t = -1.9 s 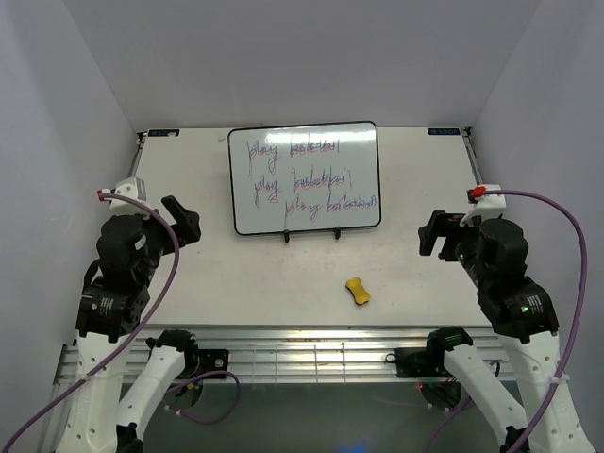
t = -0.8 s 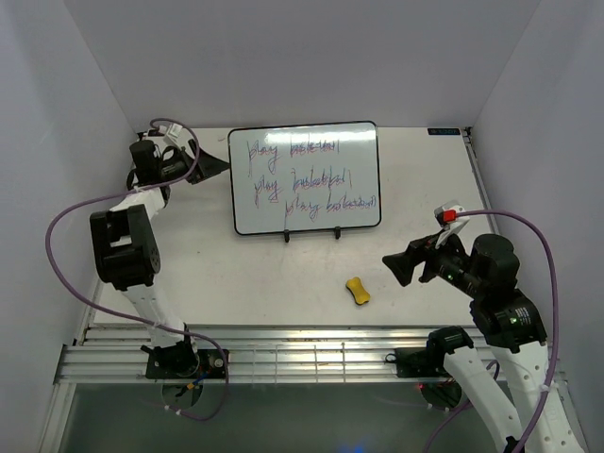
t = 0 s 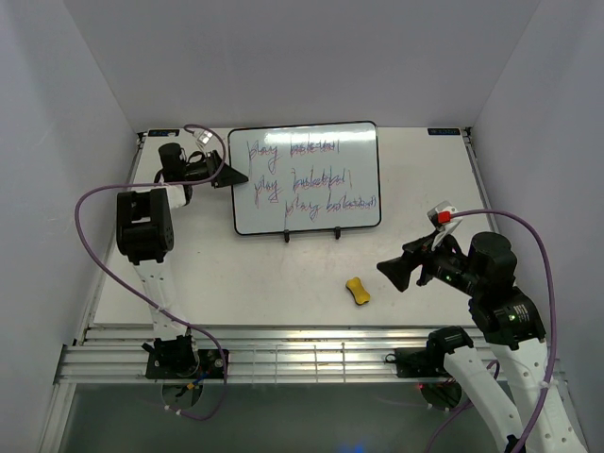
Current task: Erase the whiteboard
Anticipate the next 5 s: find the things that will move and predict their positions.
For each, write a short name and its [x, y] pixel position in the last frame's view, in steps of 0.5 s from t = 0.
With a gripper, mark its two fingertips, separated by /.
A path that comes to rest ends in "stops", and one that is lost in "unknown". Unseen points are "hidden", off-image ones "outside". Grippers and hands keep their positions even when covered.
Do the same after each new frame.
black-framed whiteboard: [305, 177] [305, 177] [305, 177] [305, 177] [304, 174] [305, 165] [309, 153] [306, 147] [294, 152] [292, 160] [293, 168]
robot's left gripper: [247, 179]/[248, 178] [248, 179]/[249, 179] [251, 184]/[251, 184] [251, 182]/[251, 182] [250, 171]/[250, 171] [247, 162]/[247, 161] [250, 151]/[250, 151] [241, 147]/[241, 147] [236, 149]/[237, 149] [237, 158]/[238, 158] [238, 163]/[239, 162]
robot's right gripper: [377, 263]/[402, 246] [377, 264]/[401, 247] [377, 264]/[401, 247] [378, 264]/[402, 247] [382, 261]/[408, 246] [383, 260]/[411, 246] [384, 258]/[411, 246] [365, 275]/[390, 270] [354, 292]/[375, 283] [351, 294]/[367, 286] [352, 291]/[362, 286]

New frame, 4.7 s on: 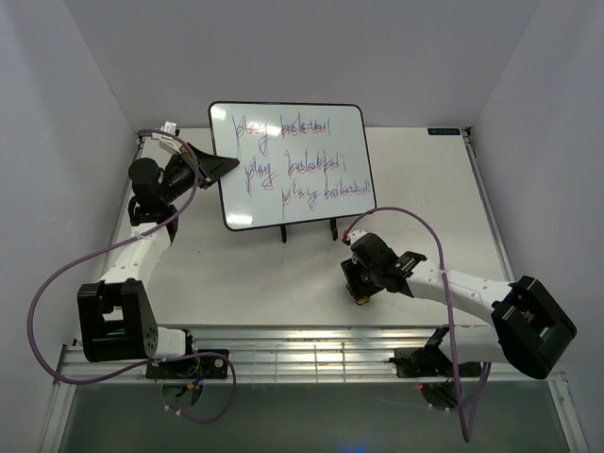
black-framed whiteboard: [293, 163] [294, 171] [298, 188] [311, 232] [318, 265] [318, 275] [317, 278] [318, 281] stops
yellow bone-shaped eraser: [358, 291] [360, 289] [363, 283] [359, 276] [339, 265] [305, 253] [275, 258] [266, 266] [272, 274] [267, 272] [268, 258]
robot's left gripper: [238, 160]/[238, 160] [239, 165]/[239, 164] [242, 181]/[242, 180] [266, 231]/[267, 231] [262, 254]/[263, 253] [260, 270]/[260, 269] [259, 274]/[260, 273] stops
robot's right gripper: [351, 292]/[364, 285] [352, 290]/[362, 285] [360, 283]/[370, 279] [360, 272]/[369, 267] [337, 264]/[345, 258] [301, 252]/[308, 247] [263, 259]/[269, 253] [257, 262]/[263, 255] [269, 276]/[275, 269] [267, 277]/[273, 270] [260, 261]/[266, 255]

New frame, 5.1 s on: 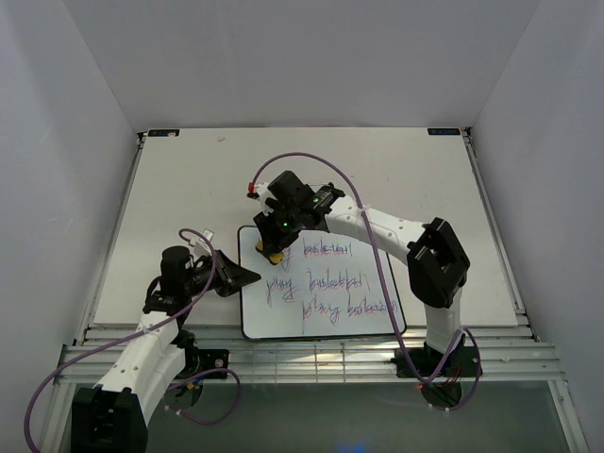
yellow bone-shaped eraser: [270, 252] [274, 245] [251, 244] [298, 243] [291, 255] [283, 268] [313, 262] [296, 252] [342, 251] [311, 251] [355, 249]
robot's right gripper: [266, 252]/[272, 247] [269, 247]/[275, 242] [248, 244]/[254, 239] [294, 243]/[301, 239] [280, 259]/[286, 254] [281, 269]/[288, 264] [310, 261]/[317, 258] [290, 252]/[296, 248] [347, 250]/[355, 249] [302, 251]/[309, 248] [355, 245]/[362, 245]

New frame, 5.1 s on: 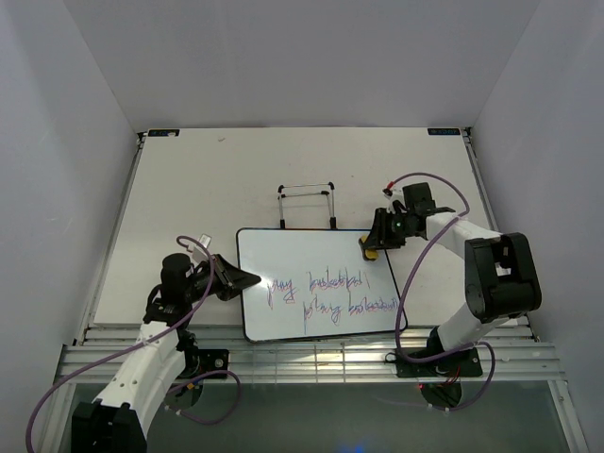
yellow bone-shaped eraser: [369, 248] [386, 249] [354, 252] [288, 288] [269, 299] [274, 289] [284, 277] [276, 281] [271, 292] [266, 305] [283, 295]
robot's right gripper: [364, 246]/[371, 247] [381, 248]/[389, 250] [350, 251]/[357, 250] [285, 286]/[292, 281] [262, 302]/[269, 295] [273, 285]/[280, 279] [280, 277]/[286, 271] [268, 285]/[275, 279] [271, 272]/[278, 266] [255, 311]/[260, 304] [282, 295]/[288, 289]

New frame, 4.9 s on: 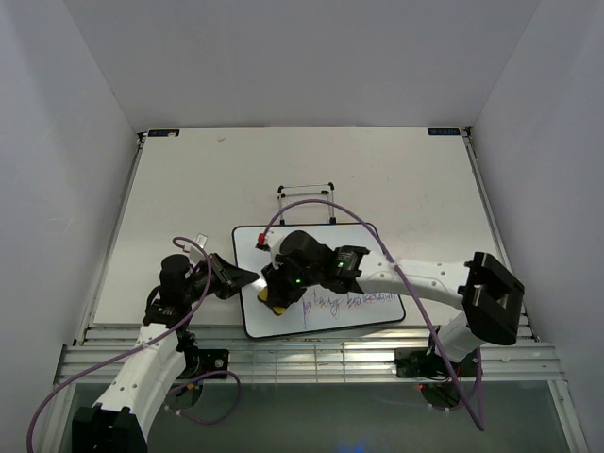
yellow bone-shaped eraser: [272, 301] [295, 278] [311, 272] [354, 264] [332, 273] [345, 274] [376, 271] [346, 266] [355, 257] [363, 271] [299, 298]
robot's right gripper: [270, 301]/[276, 294] [307, 277]/[314, 273] [270, 277]/[276, 272] [360, 261]/[367, 262] [315, 278]/[322, 275] [348, 271]/[355, 270] [380, 267]/[387, 269] [348, 265]/[355, 265] [359, 254]/[366, 256] [361, 266]/[368, 267] [287, 300]/[293, 295]

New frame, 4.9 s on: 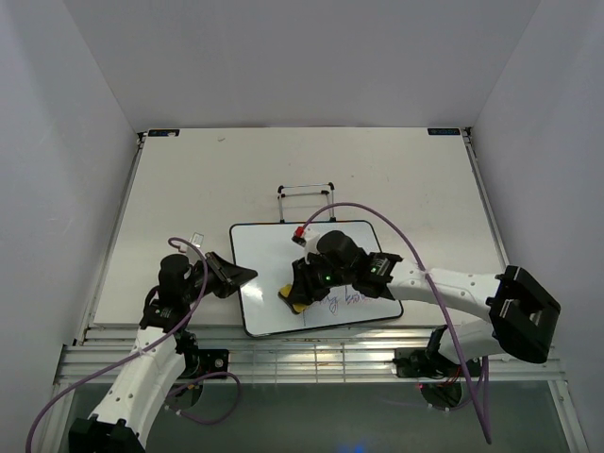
yellow bone-shaped eraser: [293, 299] [340, 289] [318, 306] [322, 307] [352, 293] [364, 288] [374, 287] [373, 288] [376, 290] [384, 290] [387, 290]
robot's right gripper: [288, 299]/[294, 294] [335, 284]/[342, 282] [320, 304]/[327, 301] [296, 316]/[303, 311] [357, 287]/[364, 288] [361, 285]/[368, 285] [376, 278]/[383, 281] [363, 288]/[370, 289] [373, 286]/[381, 289] [378, 288]/[386, 291] [382, 288]/[389, 292]

